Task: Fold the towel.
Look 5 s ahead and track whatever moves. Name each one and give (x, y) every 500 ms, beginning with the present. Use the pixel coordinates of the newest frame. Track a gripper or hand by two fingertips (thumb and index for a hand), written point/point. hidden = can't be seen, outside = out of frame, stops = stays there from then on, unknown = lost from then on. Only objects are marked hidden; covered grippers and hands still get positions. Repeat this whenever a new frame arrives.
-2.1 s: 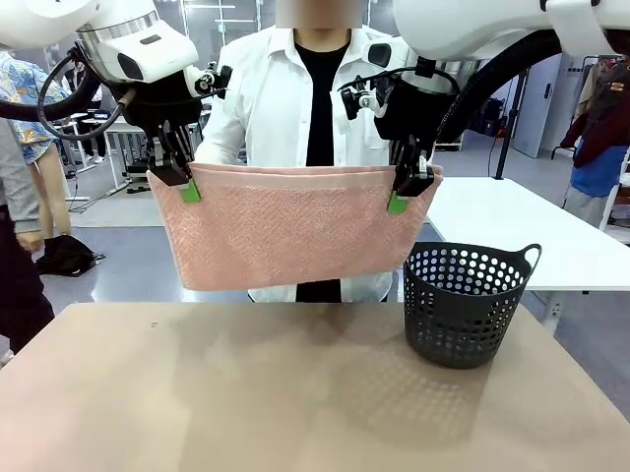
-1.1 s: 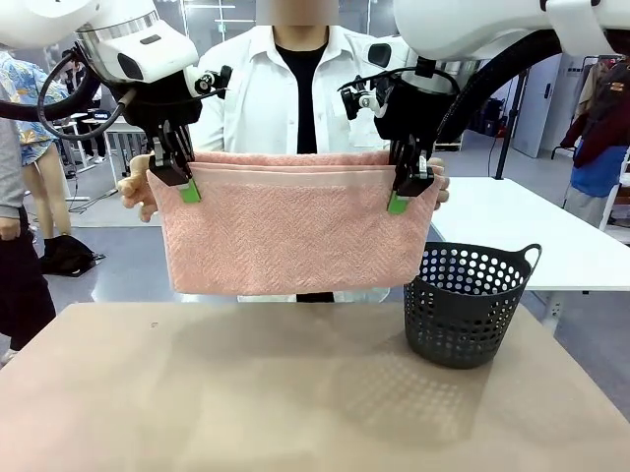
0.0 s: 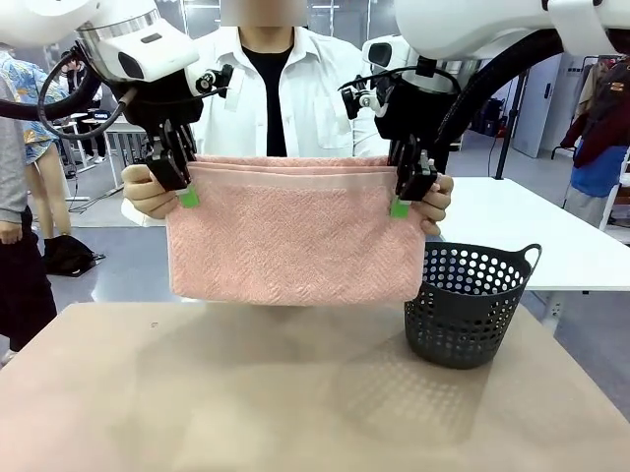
pink towel: (295, 229) (297, 226) (286, 232) (275, 238) (267, 270) (261, 344) (256, 346) (300, 344) (303, 347) (295, 372) (293, 391)
hand on the left: (161, 176)/(172, 188) (163, 172)/(173, 183) (163, 184)/(166, 197) (163, 196)/(159, 212) (170, 241)/(157, 256) (190, 334)/(163, 344) (194, 323)/(167, 324) (320, 288)/(317, 309) (324, 288)/(326, 314) (235, 271)/(228, 277) (250, 298)/(241, 306)
hand on the right: (429, 179)/(421, 195) (432, 179)/(423, 195) (407, 187)/(402, 204) (382, 195)/(380, 214) (358, 236)/(364, 254) (335, 325)/(356, 342) (333, 324)/(350, 331) (337, 321)/(345, 335) (328, 314)/(346, 330) (334, 338)/(346, 356) (337, 345)/(348, 365)
robot's left gripper: (189, 208)/(198, 177) (179, 193)/(189, 159) (104, 93)/(112, 68) outside outside outside stops
robot's right gripper: (391, 191)/(400, 221) (400, 174)/(408, 208) (491, 104)/(491, 132) (608, 72)/(599, 90) outside stops

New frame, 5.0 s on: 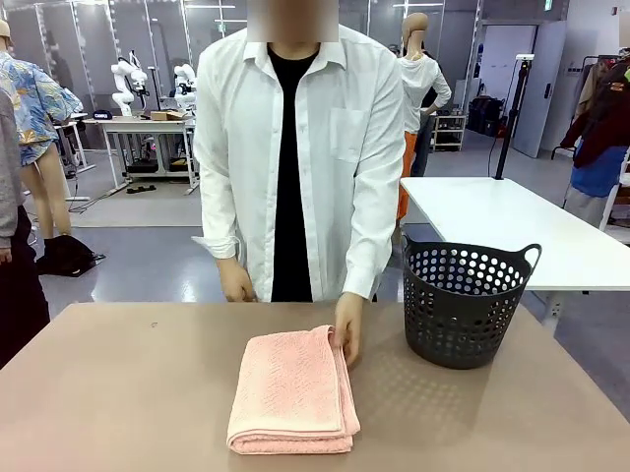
black perforated basket: (464, 302) (464, 302) (464, 302) (461, 297) (487, 209) (489, 185) stops
hand on the left: (250, 298)/(241, 306) (254, 300)/(245, 309) (258, 303)/(249, 312) (271, 304)/(262, 313) (338, 286)/(330, 292) (397, 272)/(384, 280) (411, 265)/(396, 273) (408, 269)/(392, 278) (421, 265)/(408, 275) (429, 271)/(417, 281) (410, 290)/(401, 300)
hand on the right: (337, 345)/(348, 365) (364, 302)/(378, 315) (391, 258)/(409, 266) (424, 245)/(438, 242) (456, 181)/(464, 180) (459, 168)/(458, 175) (465, 164)/(461, 186) (442, 183)/(441, 195) outside outside outside
robot's left gripper: outside outside outside outside (6, 185)/outside (83, 271)/(75, 275) (180, 310)/(165, 317) (235, 334)/(215, 345) (258, 347)/(236, 362) (263, 351)/(241, 368) (267, 358)/(244, 375)

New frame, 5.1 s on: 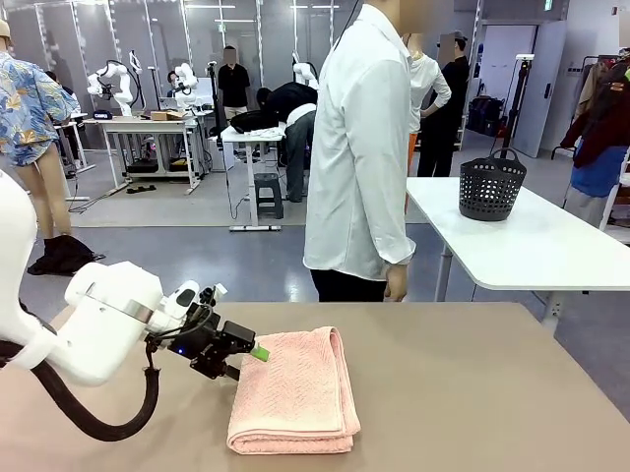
pink towel: (293, 391) (293, 391) (294, 391) (290, 390) (218, 384) (146, 377) (98, 372) (86, 372) (83, 374) stops
hand on the left: (405, 294)/(397, 304) (408, 280)/(395, 290) (418, 254)/(409, 262) (411, 257)/(400, 265) (410, 258)/(398, 267) (408, 260)/(396, 269) (409, 262)/(396, 271) (413, 264)/(401, 274) stops
robot's left gripper: (268, 359)/(245, 376) (266, 372)/(263, 375) (266, 372)/(264, 373) (265, 368)/(261, 371) (231, 354)/(227, 356) (142, 341)/(140, 344) (72, 348)/(70, 351) (70, 334)/(55, 350) (68, 332)/(54, 347) (61, 319)/(43, 338) (62, 320)/(43, 339)

